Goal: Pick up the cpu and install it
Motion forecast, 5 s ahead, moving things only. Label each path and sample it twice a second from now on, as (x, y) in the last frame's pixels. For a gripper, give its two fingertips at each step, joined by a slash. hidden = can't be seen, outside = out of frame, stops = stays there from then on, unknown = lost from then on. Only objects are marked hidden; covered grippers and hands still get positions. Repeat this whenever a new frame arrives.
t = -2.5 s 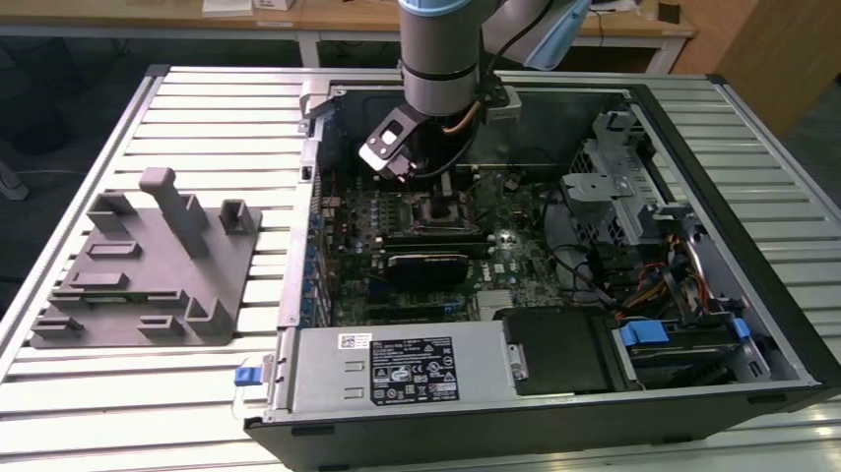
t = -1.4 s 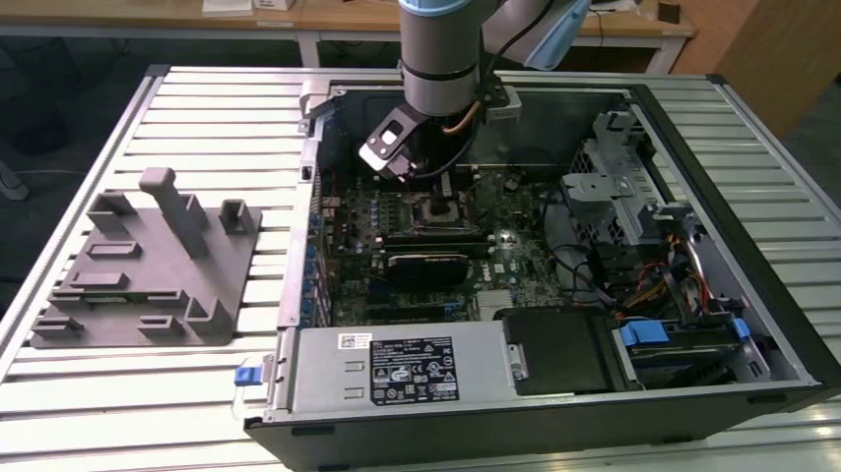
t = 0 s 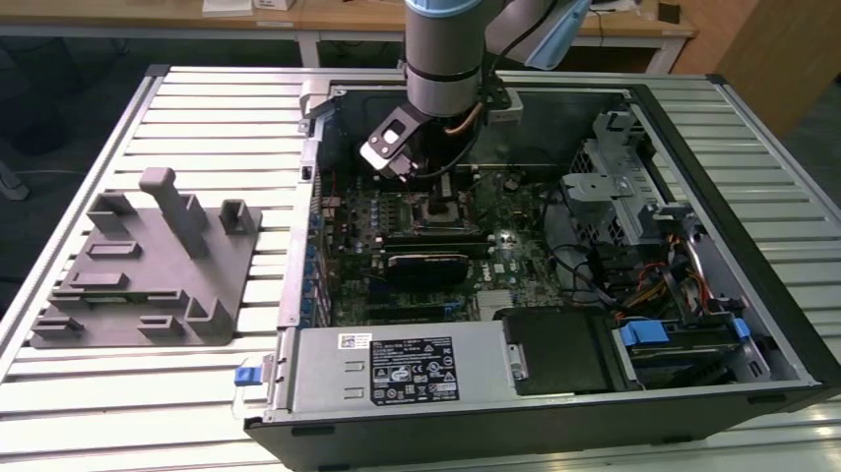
gripper: (436, 210)/(436, 210) (436, 210)/(436, 210) (436, 211)/(436, 210) (436, 211)/(436, 211) (436, 211)/(436, 210) (437, 208)/(437, 208) (437, 202)/(437, 201) (438, 197)/(438, 196) stops

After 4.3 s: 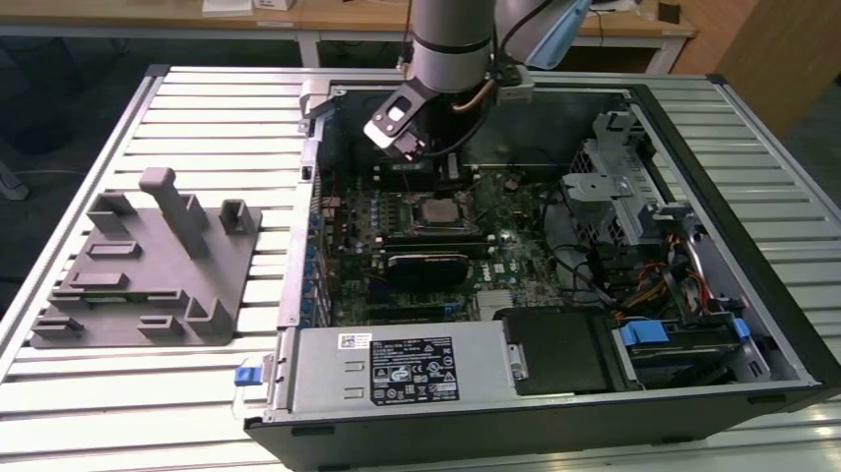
gripper: (442, 196)/(442, 195) (443, 195)/(443, 195) (443, 194)/(443, 194) (443, 194)/(443, 193) (444, 192)/(443, 191) (444, 190)/(444, 190) (444, 188)/(444, 188) (444, 186)/(444, 185) (445, 182)/(445, 181) stops

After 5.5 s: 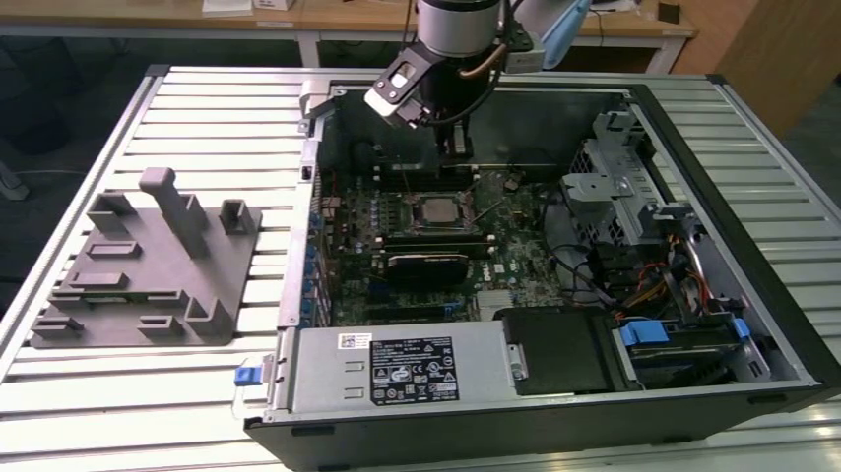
gripper: (446, 176)/(446, 175) (451, 175)/(451, 175) (457, 175)/(457, 175) (463, 175)/(463, 175) (468, 175)/(468, 175) (473, 175)/(473, 175) (479, 175)/(479, 175) (488, 175)/(488, 174) (495, 174)/(495, 174) (502, 174)/(502, 174) (508, 174)/(508, 174)

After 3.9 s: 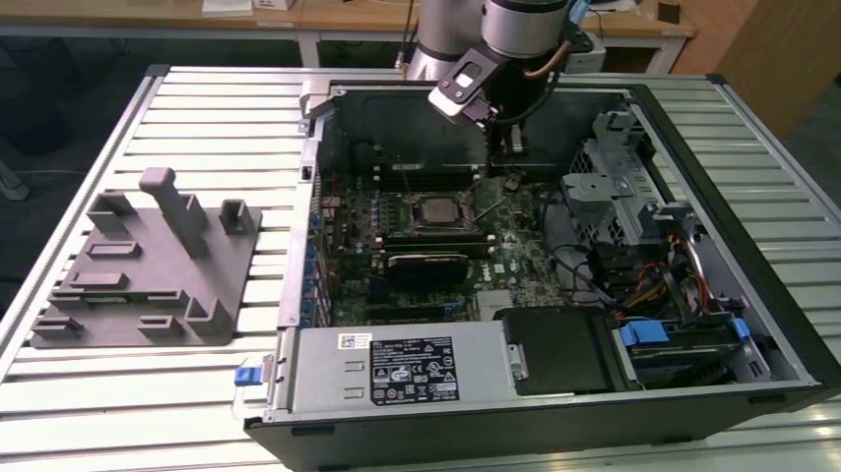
gripper: (493, 174)/(493, 174) (500, 174)/(500, 174) (507, 174)/(507, 174) (512, 175)/(512, 175) (513, 178)/(513, 177) (514, 181)/(514, 181) (513, 185)/(513, 185) (512, 188)/(512, 187) (507, 189)/(507, 188) (501, 190)/(501, 189) (493, 191)/(493, 190)

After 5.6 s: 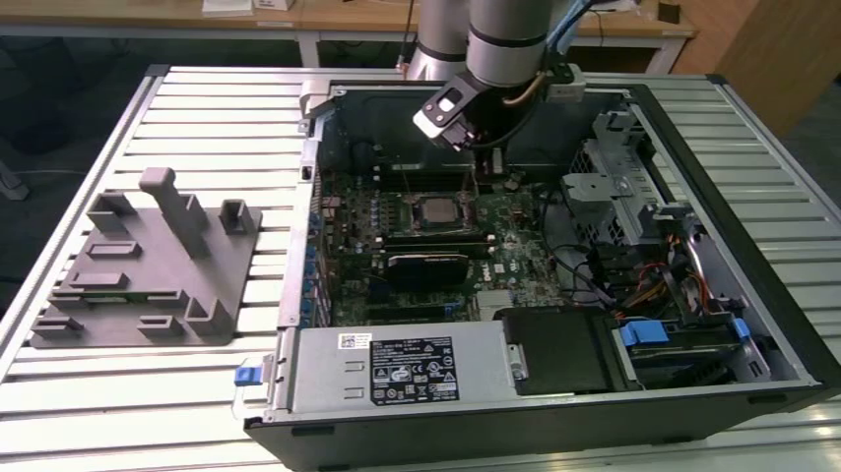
metal CPU socket load plate: (463, 195) (458, 195) (456, 195) (456, 195) (456, 195) (455, 197) (451, 200) (447, 204) (444, 208) stops
gripper: (481, 192)/(481, 191) (472, 193)/(472, 192) (470, 193)/(470, 193) (467, 193)/(467, 193) (467, 194)/(467, 193) (466, 194)/(466, 194) (461, 196)/(461, 196) (454, 197)/(454, 197) (448, 199)/(448, 198) stops

